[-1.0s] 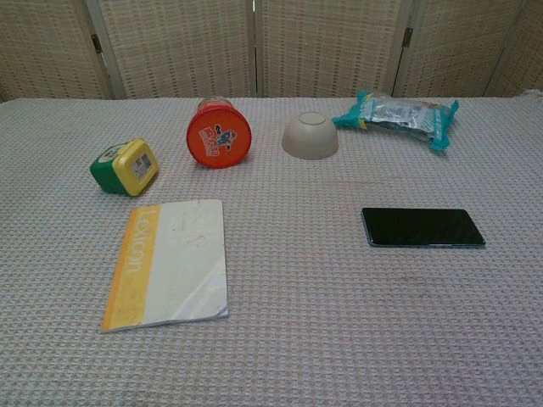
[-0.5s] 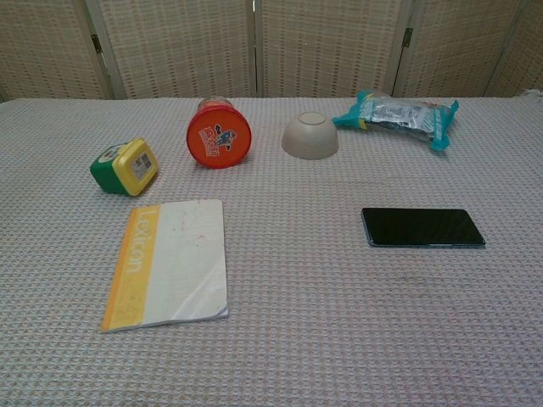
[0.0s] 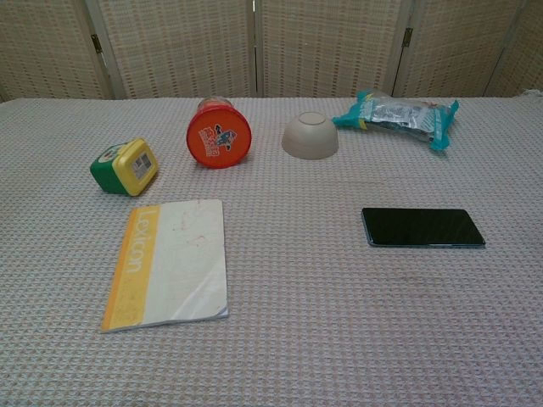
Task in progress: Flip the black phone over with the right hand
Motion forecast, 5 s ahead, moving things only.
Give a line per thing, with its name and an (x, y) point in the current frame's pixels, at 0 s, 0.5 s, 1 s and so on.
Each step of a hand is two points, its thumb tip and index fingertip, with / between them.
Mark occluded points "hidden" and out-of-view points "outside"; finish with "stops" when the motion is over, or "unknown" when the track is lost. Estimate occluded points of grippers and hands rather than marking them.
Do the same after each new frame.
smartphone with black screen and blue back: (423, 227) (423, 227) (423, 227) (423, 227) (419, 225) (417, 222) (422, 213) (423, 235) (423, 240) (414, 211) (415, 192)
right robot hand: outside (475, 239)/(439, 196) (446, 246)/(413, 200) (433, 251)/(401, 207) (423, 247)/(397, 209) (417, 242)/(393, 206) (422, 231)/(396, 199) (428, 254)/(393, 224) (428, 257)/(384, 219) (416, 214)/(381, 192) (431, 187)/(403, 172)

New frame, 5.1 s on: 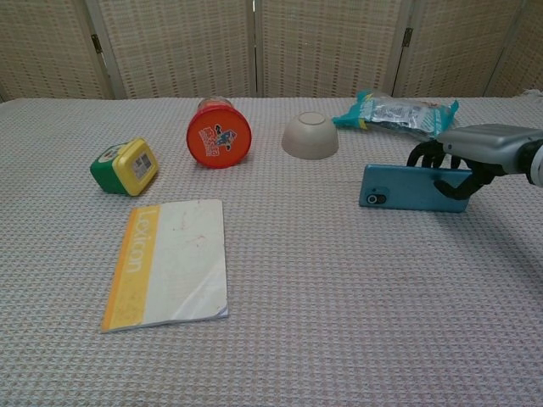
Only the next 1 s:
right robot hand: (435, 182)/(409, 168) (439, 167)/(413, 153) (522, 145)/(484, 114)

